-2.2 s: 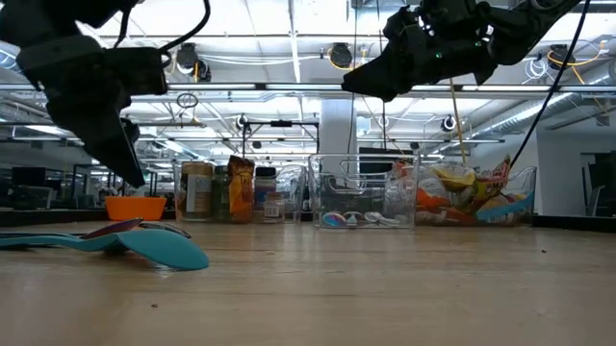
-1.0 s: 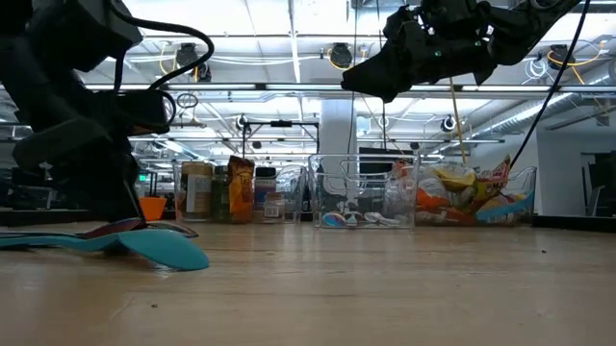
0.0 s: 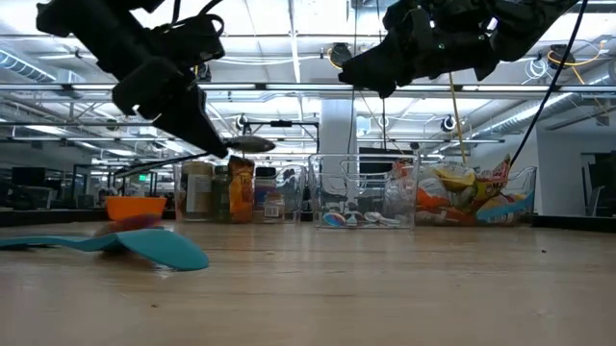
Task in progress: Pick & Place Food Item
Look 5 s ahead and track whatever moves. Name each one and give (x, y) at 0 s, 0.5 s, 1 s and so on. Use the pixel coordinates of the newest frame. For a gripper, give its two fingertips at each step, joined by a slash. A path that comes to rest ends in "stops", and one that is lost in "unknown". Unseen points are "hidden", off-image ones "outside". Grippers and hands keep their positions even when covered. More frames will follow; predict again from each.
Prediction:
metal spoon with dark handle: (197, 156) (254, 116) (277, 96) (277, 96) (279, 97) (291, 96) (316, 124) (346, 173) (348, 181) stops
metal spoon with green handle: (100, 231) (117, 231) stops
robot's left gripper: (227, 152)/(227, 153) (283, 89)/(284, 89) (295, 84)/(295, 84) (295, 84)/(295, 84) (295, 84)/(295, 84) (289, 90)/(294, 88) (282, 100)/(294, 96) (282, 103)/(293, 99) stops
robot's right gripper: (348, 67)/(345, 76) (348, 61)/(345, 72) (335, 64)/(334, 79) (316, 64)/(316, 81) (312, 67)/(312, 68) (315, 65)/(315, 65) (352, 79)/(352, 79) (360, 139)/(360, 139) (359, 152)/(359, 152) stops

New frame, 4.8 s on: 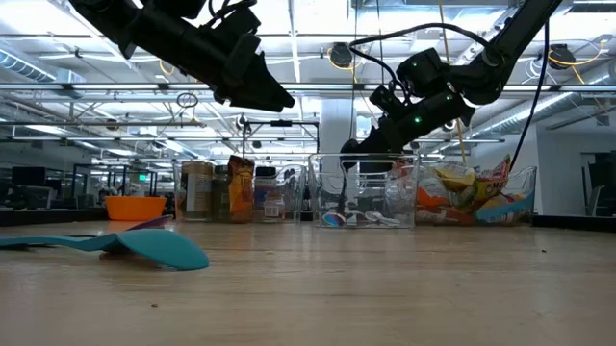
metal spoon with dark handle: (346, 180) (346, 180) (346, 180) (346, 182) (343, 207) (343, 215) stops
robot's left gripper: (283, 106)/(293, 102) (283, 106)/(293, 102) (283, 106)/(293, 102) (283, 106)/(293, 102) (283, 107)/(293, 102) (283, 107)/(293, 102) (287, 107)/(292, 98) (221, 165)/(209, 148) (177, 207)/(153, 204) (173, 238)/(151, 246) (180, 236)/(169, 240)
robot's right gripper: (356, 151)/(356, 151) (356, 152)/(356, 151) (355, 152)/(356, 151) (354, 151)/(357, 152) (351, 151)/(354, 153) (350, 150)/(352, 152) (343, 139)/(345, 141) (334, 79)/(333, 84) (332, 57)/(332, 62) stops

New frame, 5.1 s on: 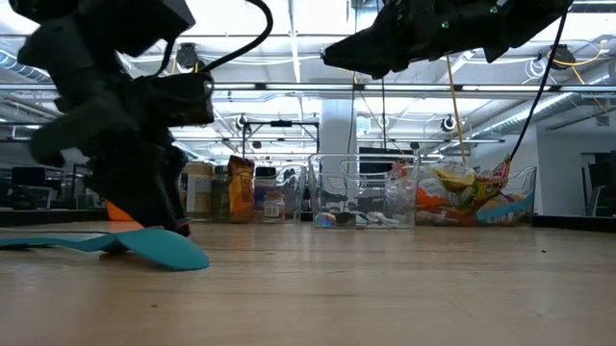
metal spoon with green handle: (130, 232) (178, 224) (226, 216) (274, 209) (201, 222) (187, 225) (187, 225) (185, 226) (182, 225) (212, 169) (262, 93)
robot's left gripper: (187, 234)/(178, 237) (256, 146)/(255, 145) outside outside (282, 3)/(282, 1) (217, 63)/(217, 59) (192, 174)/(180, 182) (177, 229)/(163, 236) (163, 239)/(162, 239) (208, 185)/(208, 185) (276, 79)/(276, 79)
robot's right gripper: (333, 54)/(332, 60) (333, 60)/(333, 66) (319, 77)/(322, 84) (262, 99)/(273, 105) (253, 152)/(260, 159) (238, 180)/(245, 182) (250, 90)/(252, 99) (270, 94)/(269, 103) (285, 84)/(283, 95) (352, 70)/(352, 79) (337, 31)/(341, 47)

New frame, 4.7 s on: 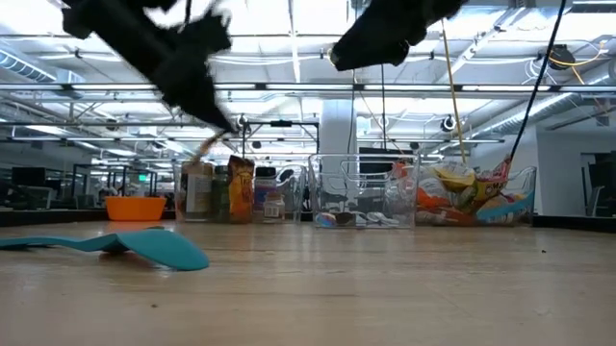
metal spoon with green handle: (229, 138) (279, 71) (285, 75) (283, 78) (299, 97) (321, 124) (337, 158) (347, 183) (348, 188) (352, 198) (357, 209)
robot's left gripper: (240, 139)/(240, 139) (281, 70)/(281, 70) (283, 84)/(284, 84) (283, 84)/(283, 84) (282, 64)/(290, 56) (257, 32)/(262, 20) (250, 66)/(258, 63) (249, 82)/(256, 79) (248, 84)/(255, 81) (248, 85)/(255, 81) (229, 80)/(208, 53)
robot's right gripper: (345, 53)/(347, 65) (334, 33)/(339, 49) (323, 34)/(328, 49) (324, 41)/(324, 42) (324, 43)/(324, 43) (337, 79)/(337, 79) (357, 109)/(357, 109) (357, 143)/(357, 143) (358, 146)/(360, 145) (354, 140)/(359, 146) (349, 71)/(347, 82)

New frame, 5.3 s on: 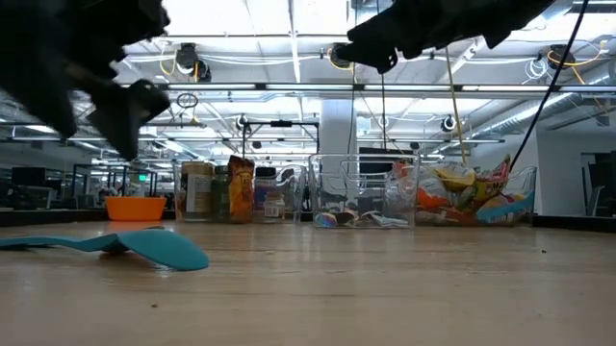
teal plastic spoon: (104, 247) (104, 247) (114, 244) (133, 116) (242, 35) (284, 37) (299, 52) (298, 56) (297, 61) (325, 89) (353, 118)
all-metal spoon: (82, 241) (82, 241) (101, 239) stops
robot's left gripper: (134, 153)/(73, 131) (78, 263)/outside (41, 271)/(34, 271) (98, 140)/(92, 139) (249, 39)/(250, 40) (276, 51)/(277, 53) (279, 66)/(280, 68) (279, 66)/(280, 68) (288, 69)/(295, 70) (263, 56)/(265, 51) (247, 53)/(245, 46)
robot's right gripper: (352, 38)/(344, 54) (352, 17)/(343, 36) (352, 16)/(343, 36) (359, 14)/(349, 42) (369, 3)/(354, 36) (343, 21)/(345, 42) (327, 18)/(330, 41) (328, 30)/(328, 31) (327, 34)/(327, 34) (340, 49)/(340, 49) (361, 95)/(361, 95)

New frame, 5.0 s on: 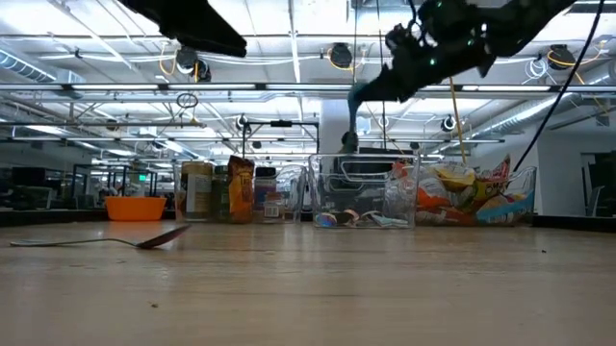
teal plastic spoon: (353, 118) (344, 168) (339, 188) (341, 210) (342, 215) stops
all-metal spoon: (104, 239) (104, 239) (104, 239) (104, 239) (104, 239) (119, 241) (123, 239) (121, 238) (121, 236) (135, 207) (187, 113)
robot's left gripper: (247, 53)/(245, 46) (248, 74)/(247, 67) (248, 73)/(247, 66) (247, 75)/(248, 64) (176, 166)/(158, 156) (111, 256)/(67, 262) (151, 218)/(127, 221) (123, 242)/(81, 247) (100, 269)/(98, 269) (159, 189)/(159, 189) (238, 33)/(238, 33)
robot's right gripper: (361, 95)/(361, 95) (351, 149)/(351, 149) (349, 154)/(349, 154) (350, 115)/(352, 123) (357, 31)/(352, 48) (361, 16)/(352, 35) (360, 17)/(352, 35) (361, 19)/(353, 37) (361, 19)/(353, 37) (362, 17)/(353, 35) outside/(337, 13)

